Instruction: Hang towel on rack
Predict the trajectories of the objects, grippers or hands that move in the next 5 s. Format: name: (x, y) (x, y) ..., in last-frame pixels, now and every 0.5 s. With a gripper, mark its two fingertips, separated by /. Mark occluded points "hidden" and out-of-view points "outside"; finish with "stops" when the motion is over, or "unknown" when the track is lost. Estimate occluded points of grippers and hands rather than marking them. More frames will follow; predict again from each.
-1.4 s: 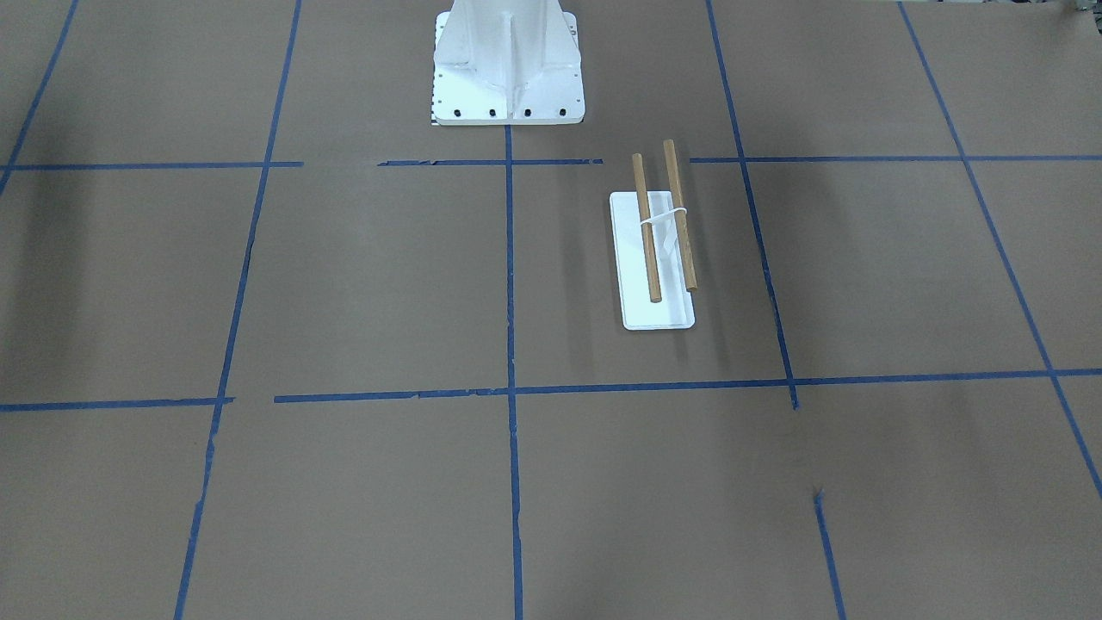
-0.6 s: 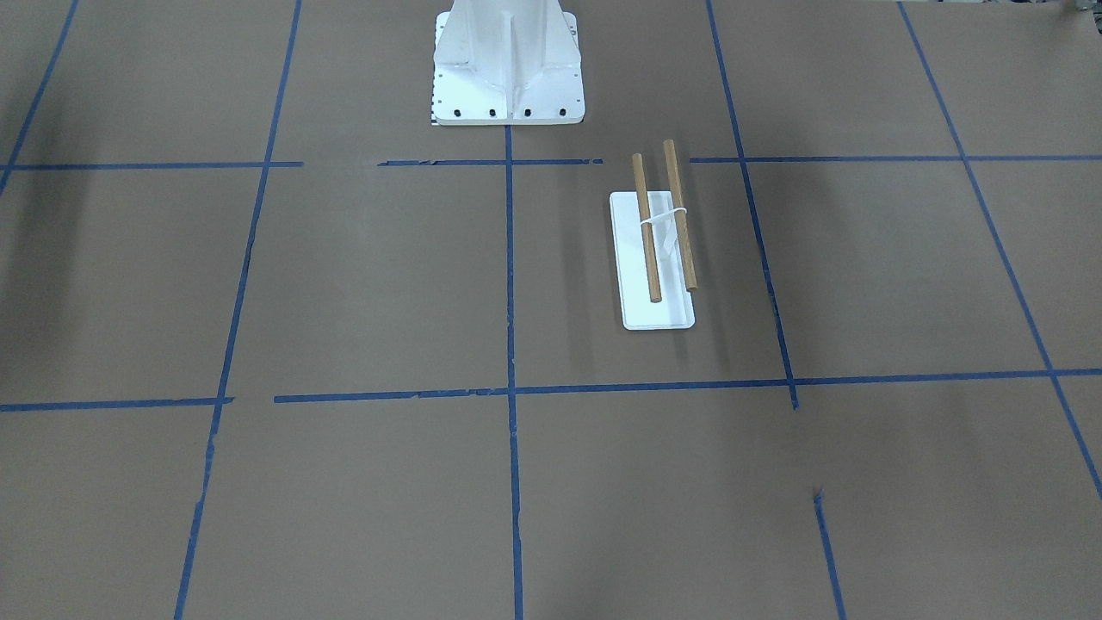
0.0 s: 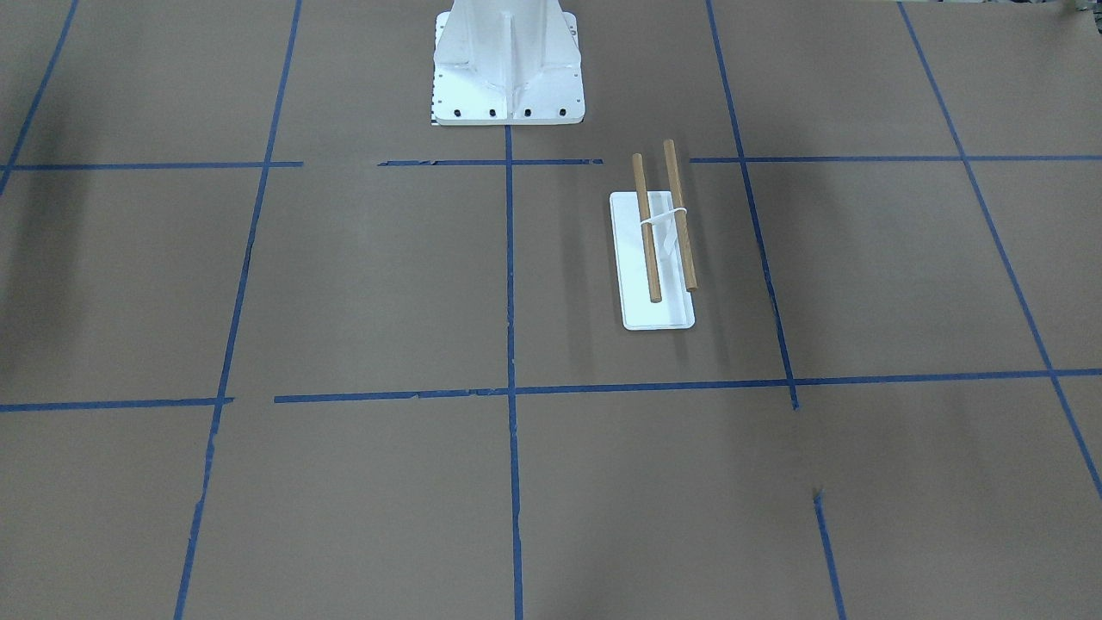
purple towel: hidden hidden hidden hidden hidden hidden hidden (132, 242) (242, 226) (346, 200) (408, 176)
robot's left gripper: outside outside outside outside outside outside outside/(1092, 232) (1027, 265)/(967, 236) (825, 243)/(778, 226) (669, 213)/(624, 214) (583, 184)/(538, 198)
robot's right gripper: outside outside outside outside outside outside outside (13, 179)/(12, 179) (192, 130)/(191, 130) (315, 81)/(315, 82) (355, 53)/(355, 53)

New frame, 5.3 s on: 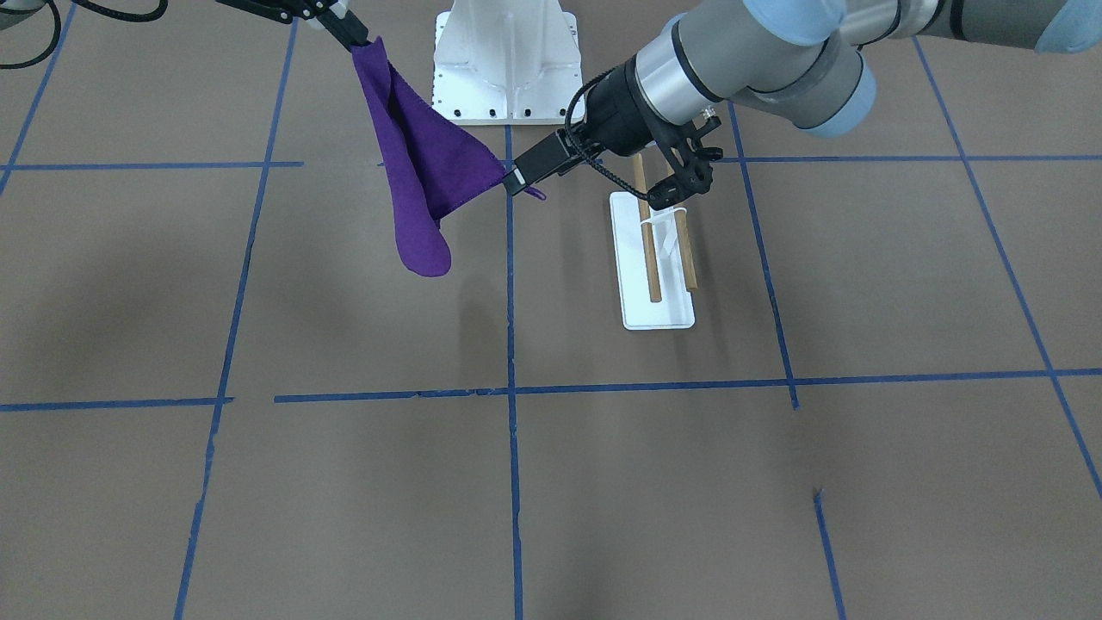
purple towel: (425, 165) (428, 160) (431, 154) (432, 149) (431, 144) (478, 189) (524, 227) (552, 241) (583, 249) (614, 256) (645, 263)
robot's left gripper: (554, 171)/(509, 187) (533, 154)/(487, 172) (517, 146)/(471, 163) (492, 144)/(459, 154) (470, 147)/(469, 147) (470, 148)/(469, 148) (511, 171)/(511, 171) (642, 194)/(641, 194) (760, 200)/(759, 201) (800, 207)/(799, 207) (808, 223)/(801, 225)
robot's right gripper: (362, 48)/(362, 48) (376, 38)/(376, 38) (379, 30)/(378, 31) (380, 22)/(379, 22) (378, 17)/(378, 17) (388, 11)/(351, 34) (323, 54)/(254, 84) (196, 180)/(128, 187) (126, 246)/(51, 246) (99, 252)/(23, 250) (86, 252)/(10, 250)

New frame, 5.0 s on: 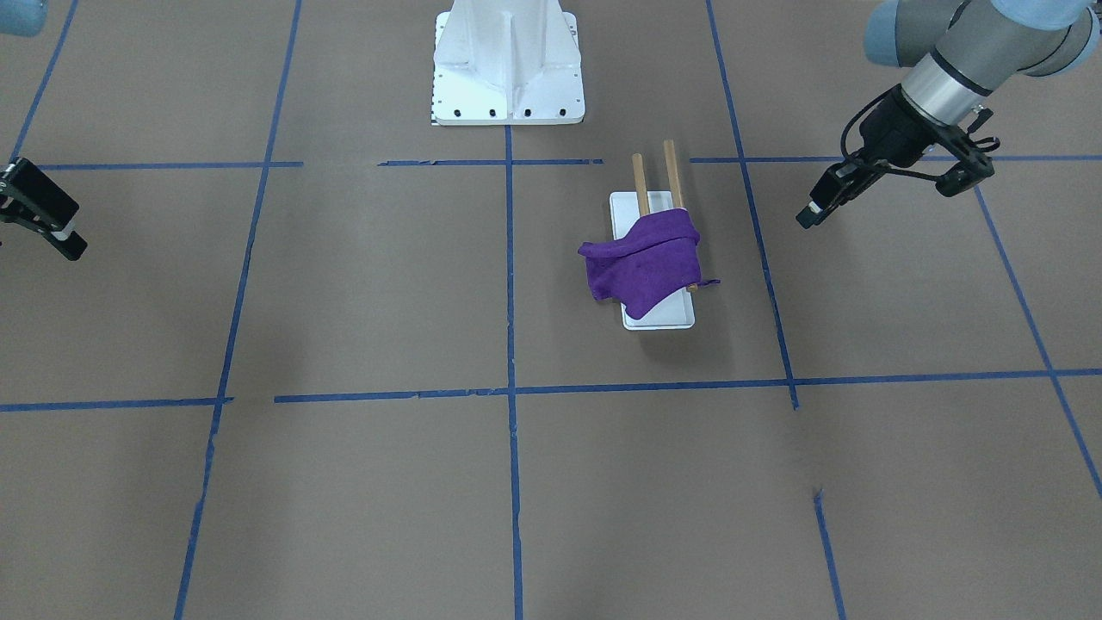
robot's left gripper: (808, 223)/(801, 226) (866, 233)/(829, 238) (1057, 267)/(993, 258) outside outside outside outside outside outside outside outside
robot's right gripper: (86, 252)/(9, 250) (61, 261)/outside outside outside outside outside outside outside outside outside outside

